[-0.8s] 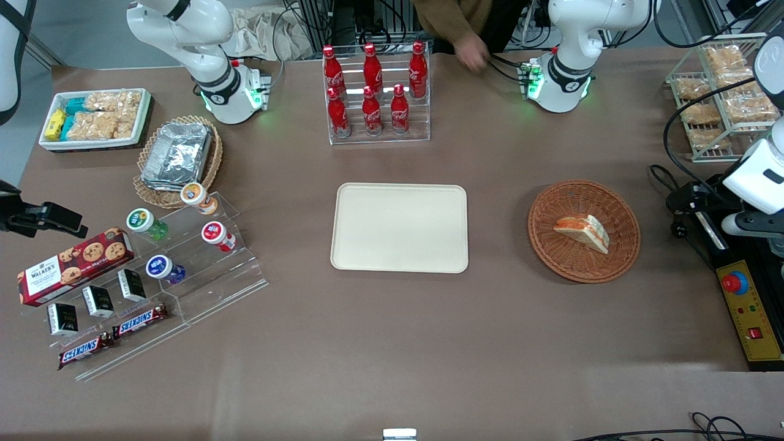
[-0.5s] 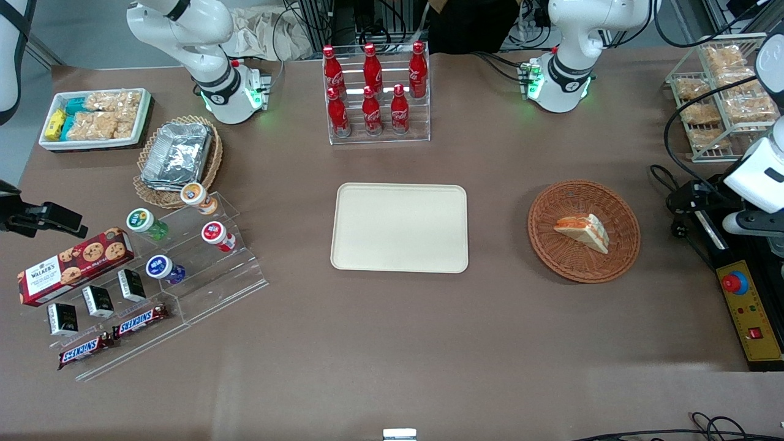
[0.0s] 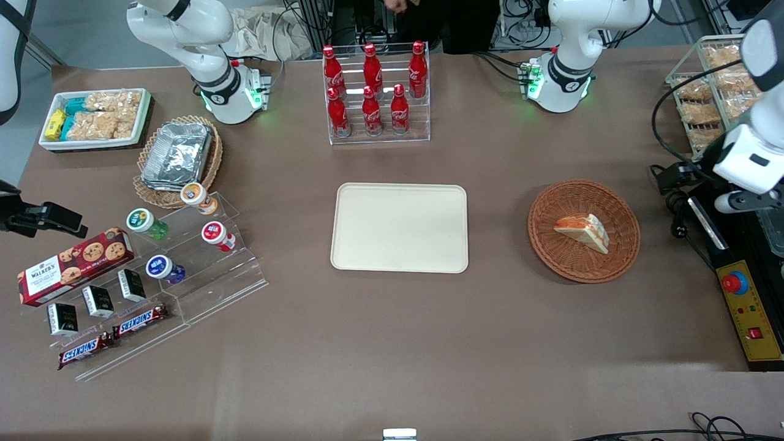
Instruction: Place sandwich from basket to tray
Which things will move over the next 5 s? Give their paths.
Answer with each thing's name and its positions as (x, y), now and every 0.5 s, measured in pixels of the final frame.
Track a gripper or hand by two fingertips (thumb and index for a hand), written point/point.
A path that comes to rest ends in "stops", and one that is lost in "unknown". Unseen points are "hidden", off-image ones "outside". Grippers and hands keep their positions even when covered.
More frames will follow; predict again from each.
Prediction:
wrapped triangular sandwich: (584, 232) (584, 232) (584, 232) (589, 228) (602, 218) (614, 208) (584, 212) (542, 220) (476, 227) (451, 236) (451, 240)
human hand: (405, 5)/(402, 12) (406, 6)/(402, 14) (406, 8)/(402, 15) (403, 9)/(398, 16) (393, 10)/(388, 18) (383, 11)/(378, 19) (398, 11)/(393, 19) (420, 10)/(416, 19) (438, 5)/(434, 11) (432, 6)/(428, 14) (383, 9)/(379, 18)
gripper: (660, 193)/(708, 185) (621, 210)/(647, 186) (608, 230)/(625, 202) (586, 244)/(600, 216) (582, 236)/(593, 216) (609, 213)/(614, 205) (637, 189)/(645, 183) (559, 196)/(568, 194) (463, 208)/(472, 209) (448, 225)/(455, 225) (439, 230)/(463, 232)

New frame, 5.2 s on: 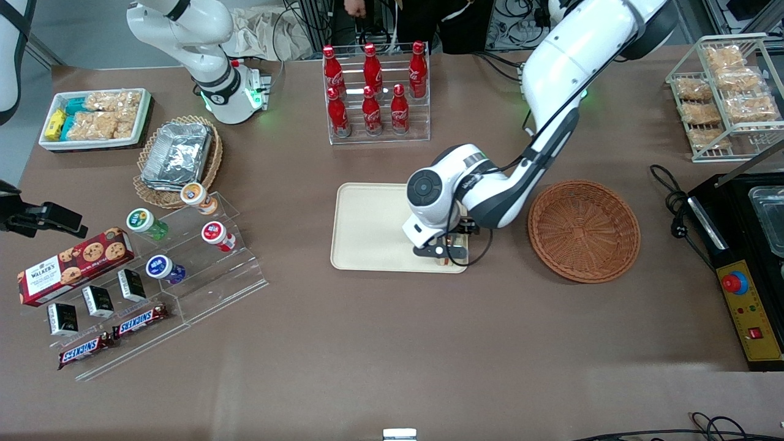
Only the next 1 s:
human hand: (365, 10)/(361, 18) (383, 16)/(379, 24) (419, 11)/(414, 20)
gripper: (439, 233)/(469, 234) (507, 248)/(547, 244) (583, 242)/(629, 245)

